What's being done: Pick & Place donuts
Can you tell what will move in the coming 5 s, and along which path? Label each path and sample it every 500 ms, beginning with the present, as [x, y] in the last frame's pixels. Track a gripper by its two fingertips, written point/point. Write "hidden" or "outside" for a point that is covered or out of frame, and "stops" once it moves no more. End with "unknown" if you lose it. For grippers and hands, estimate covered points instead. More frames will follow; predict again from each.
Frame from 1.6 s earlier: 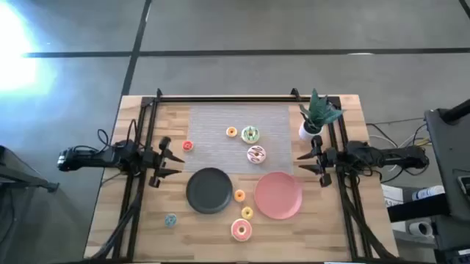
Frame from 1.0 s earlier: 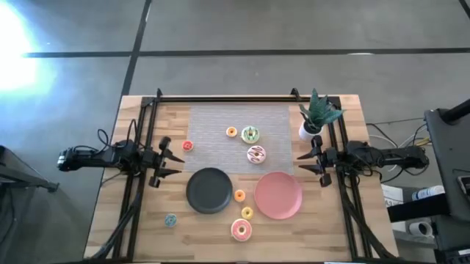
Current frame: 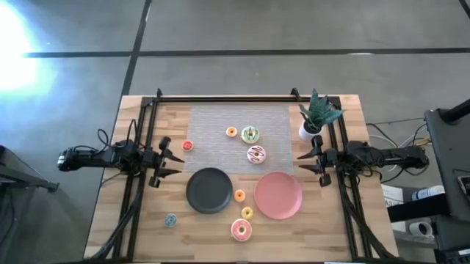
robot's right gripper: [298, 165]/[297, 159] [299, 166]/[298, 160] [303, 132]/[302, 132] [297, 134]/[296, 135] [275, 152]/[279, 153] [259, 154]/[267, 153] [258, 152]/[266, 151] [256, 154]/[265, 153] [257, 150]/[258, 149] [275, 178]/[275, 177] [275, 179]/[277, 177]

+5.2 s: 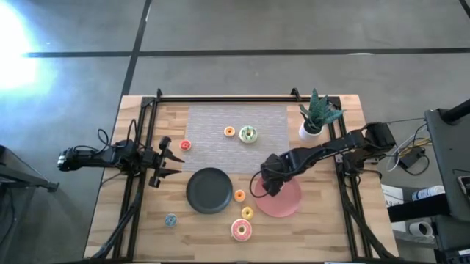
large green donut with chocolate stripes: [248, 134] [248, 134] [248, 134] [248, 134] [250, 134] [261, 137] [278, 168] [290, 196] stops
robot's right gripper: [275, 182]/[280, 177] [267, 158]/[274, 152] [253, 133]/[261, 131] [248, 135]/[256, 132] [252, 133]/[256, 131] [259, 133]/[259, 133] [292, 178]/[292, 178] [295, 194]/[295, 193] [290, 193]/[298, 189] [260, 203]/[261, 192] [246, 221]/[241, 211]

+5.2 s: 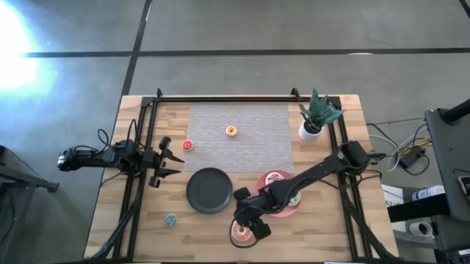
large pink sprinkled donut: [242, 230] [242, 230] [241, 230] [240, 230] hidden hidden [272, 201] stops
robot's left gripper: [184, 164]/[182, 171] [184, 164]/[182, 171] [184, 164]/[182, 171] [184, 164]/[182, 171] [184, 164]/[182, 171] [184, 164]/[182, 171] [184, 164]/[182, 171] [175, 156]/[170, 161] [155, 124]/[149, 125] [179, 137]/[183, 138] [180, 135]/[184, 136]
robot's right gripper: [244, 228]/[238, 218] [240, 234]/[235, 224] [238, 228]/[234, 218] [240, 231]/[236, 222] [243, 216]/[242, 214] [273, 191]/[274, 189] [271, 199]/[274, 190] [260, 179]/[265, 170] [256, 172]/[261, 164] [254, 166]/[260, 158] [253, 163]/[259, 155]

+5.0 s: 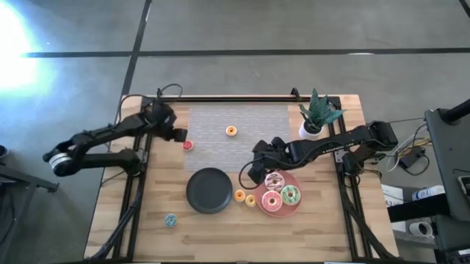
small red donut: [188, 145] [187, 145] [187, 140] [194, 169] [197, 185] stops
robot's left gripper: [180, 135]/[184, 136] [182, 140]/[187, 141] [185, 139]/[185, 139] [197, 167]/[197, 167] [198, 183]/[199, 184] [195, 179]/[196, 183] [196, 168]/[198, 173] [179, 157]/[182, 160] stops
robot's right gripper: [253, 163]/[259, 155] [252, 163]/[258, 155] [254, 163]/[260, 155] [254, 163]/[260, 155] [253, 164]/[259, 156] [253, 165]/[258, 157] [235, 143]/[241, 139] [230, 137]/[232, 128] [228, 137]/[230, 130] [230, 138]/[232, 132] [232, 135]/[233, 133]

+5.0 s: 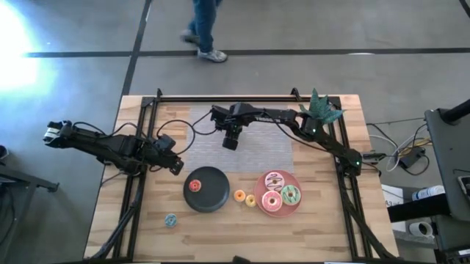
small orange donut with one red side: hidden [201, 111] [194, 105] [182, 95] [181, 92] [182, 92] [181, 92] [187, 102] [204, 144] [210, 171] [211, 174]
robot's left gripper: [176, 154]/[180, 157] [181, 150]/[185, 154] [175, 120]/[181, 123] [173, 108]/[179, 112] [177, 97]/[183, 102] [177, 94]/[181, 96] [179, 95]/[179, 95] [180, 100]/[180, 100] [203, 142]/[203, 143] [208, 178]/[208, 178] [209, 177]/[209, 177]
robot's right gripper: [232, 135]/[233, 133] [218, 127]/[218, 127] [187, 98]/[187, 98] [182, 93]/[182, 93] [182, 91]/[182, 91] [182, 92]/[182, 92] [182, 95]/[185, 95] [205, 102]/[212, 97] [254, 108]/[264, 102] [264, 134]/[273, 126] [268, 146]/[276, 137]

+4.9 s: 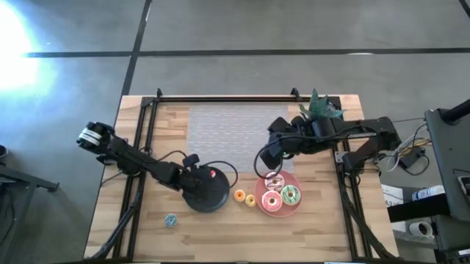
robot's left gripper: [210, 177]/[210, 177] [211, 180]/[212, 183] [209, 184]/[210, 189] [209, 181]/[210, 186] [195, 178]/[197, 183] [195, 178]/[197, 183] [195, 177]/[197, 182] [195, 177]/[197, 182] [195, 178]/[196, 183] [184, 179]/[186, 184] [182, 176]/[184, 181]
robot's right gripper: [267, 145]/[276, 136] [279, 148]/[286, 141] [279, 161]/[284, 151] [266, 191]/[267, 180] [258, 228]/[255, 216] [250, 217]/[250, 205] [250, 212]/[251, 201] [249, 206]/[249, 204] [229, 202]/[229, 201] [219, 199]/[219, 198] [217, 199]/[217, 198]

